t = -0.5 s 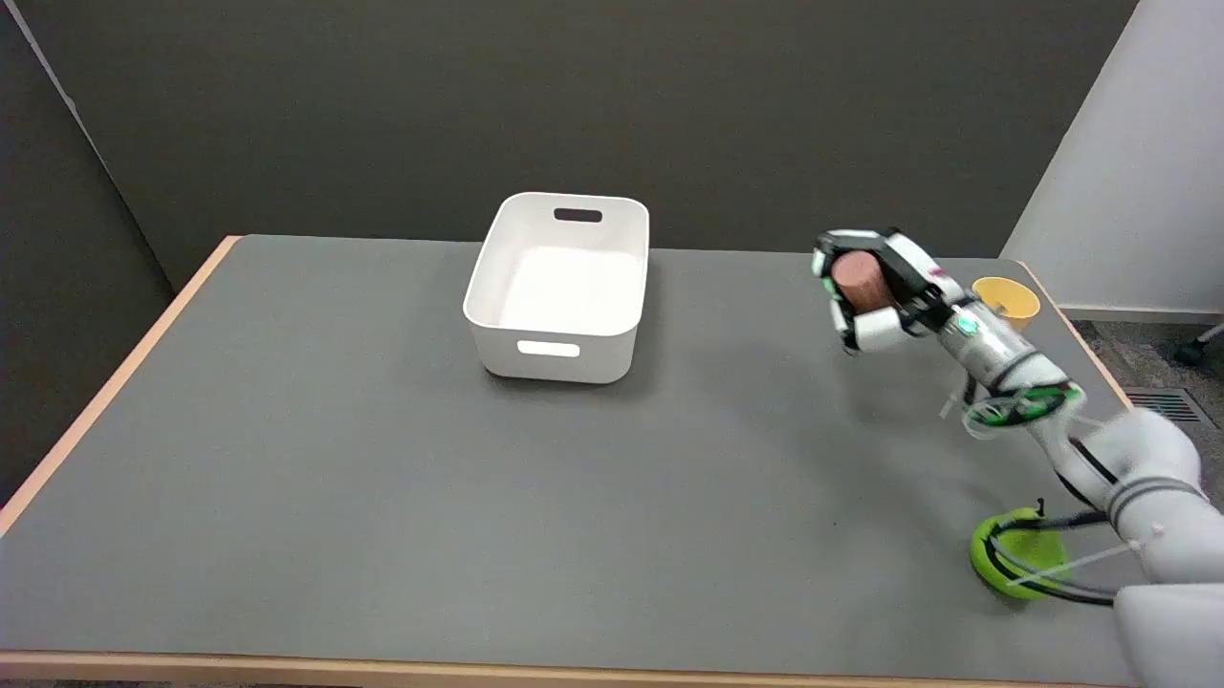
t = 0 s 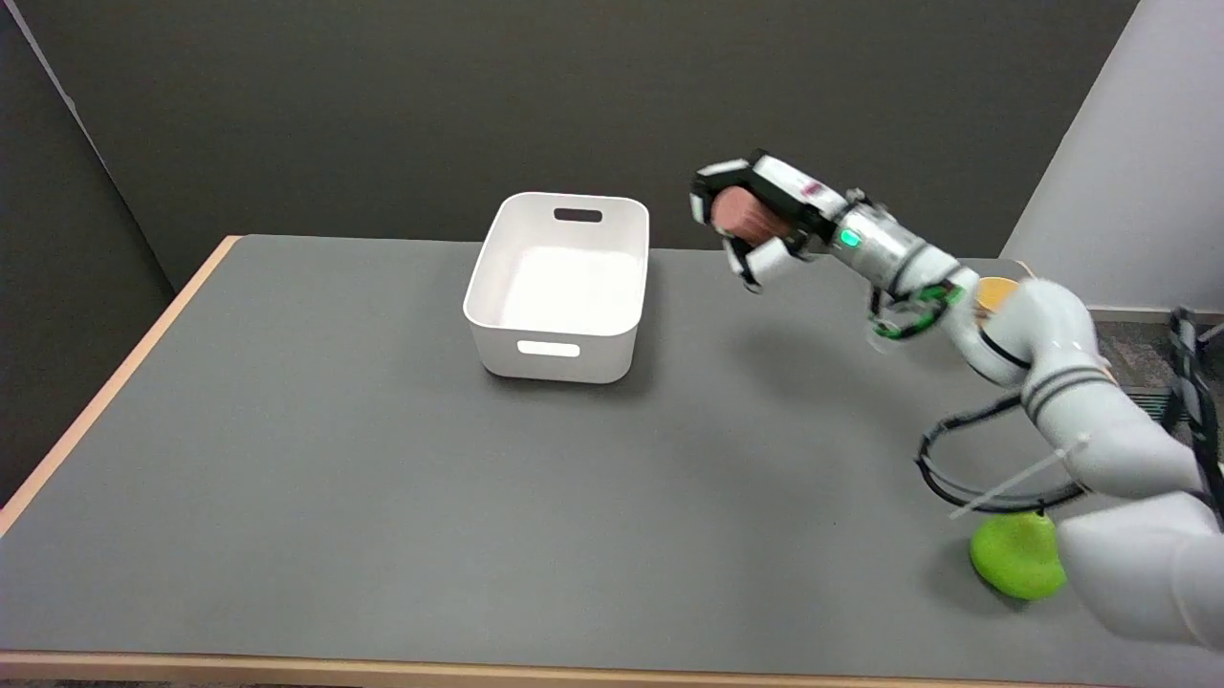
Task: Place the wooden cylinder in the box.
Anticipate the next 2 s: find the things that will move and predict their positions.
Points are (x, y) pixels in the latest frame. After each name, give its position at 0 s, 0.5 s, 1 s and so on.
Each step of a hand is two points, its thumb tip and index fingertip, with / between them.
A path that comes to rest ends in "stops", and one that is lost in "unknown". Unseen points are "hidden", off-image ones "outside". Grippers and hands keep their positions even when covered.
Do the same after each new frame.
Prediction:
wooden cylinder: (750, 218) (633, 178) (566, 189) (549, 248) (540, 312)
robot hand: (732, 248)/(702, 214) (624, 206)/(587, 180) (560, 218)/(526, 195) (521, 259)/(486, 212) (488, 263)/(478, 193)

